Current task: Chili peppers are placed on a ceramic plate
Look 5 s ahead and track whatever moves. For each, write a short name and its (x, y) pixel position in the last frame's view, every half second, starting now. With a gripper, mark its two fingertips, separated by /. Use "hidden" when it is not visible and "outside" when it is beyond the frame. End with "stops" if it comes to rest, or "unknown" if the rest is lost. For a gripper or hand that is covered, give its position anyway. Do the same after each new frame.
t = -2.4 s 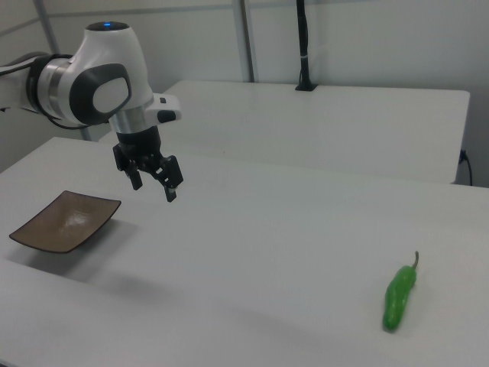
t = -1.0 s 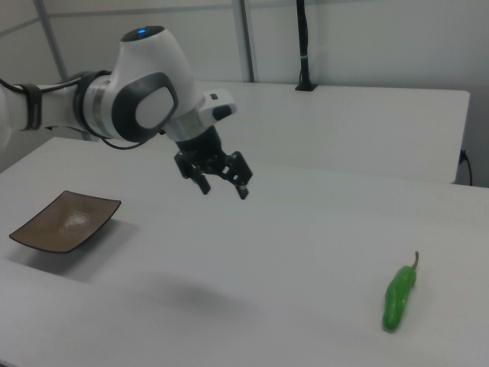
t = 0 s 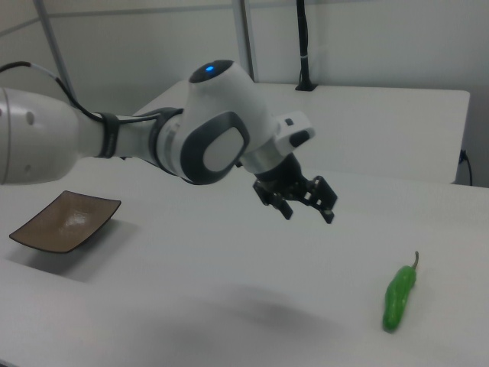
green chili pepper: (400, 296) (400, 296) (400, 296) (400, 296) (400, 296) (403, 298) (393, 291) (364, 270) (336, 250) (290, 221) (227, 193)
gripper: (329, 218)/(291, 215) (372, 244)/(333, 237) (399, 267)/(360, 257) (420, 280)/(381, 269) (423, 288)/(384, 275) (427, 300)/(390, 288) (414, 297)/(398, 291) (407, 286)/(391, 281) (366, 264)/(351, 259) (301, 223)/(287, 217) (237, 194)/(225, 188)

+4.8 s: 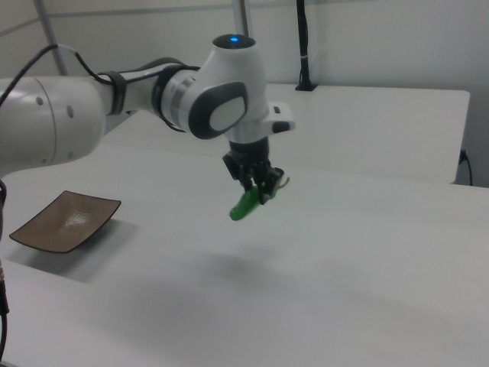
green chili pepper: (254, 199) (196, 187) (138, 176) (91, 181) (76, 206) (67, 222) stops
gripper: (267, 203)/(254, 198) (206, 186)/(195, 180) (149, 180)/(138, 174) (100, 184)/(90, 178) (80, 205)/(69, 200) (86, 207)/(60, 194) (94, 206)/(66, 198) (131, 209)/(100, 209) (155, 204)/(124, 204) (163, 206)/(131, 203) (165, 208)/(132, 202)

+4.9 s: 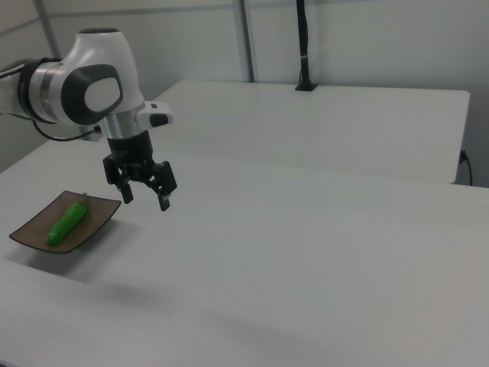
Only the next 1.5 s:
gripper: (166, 208)/(132, 202) (165, 209)/(131, 202) (170, 206)/(136, 199) (180, 207)/(148, 199)

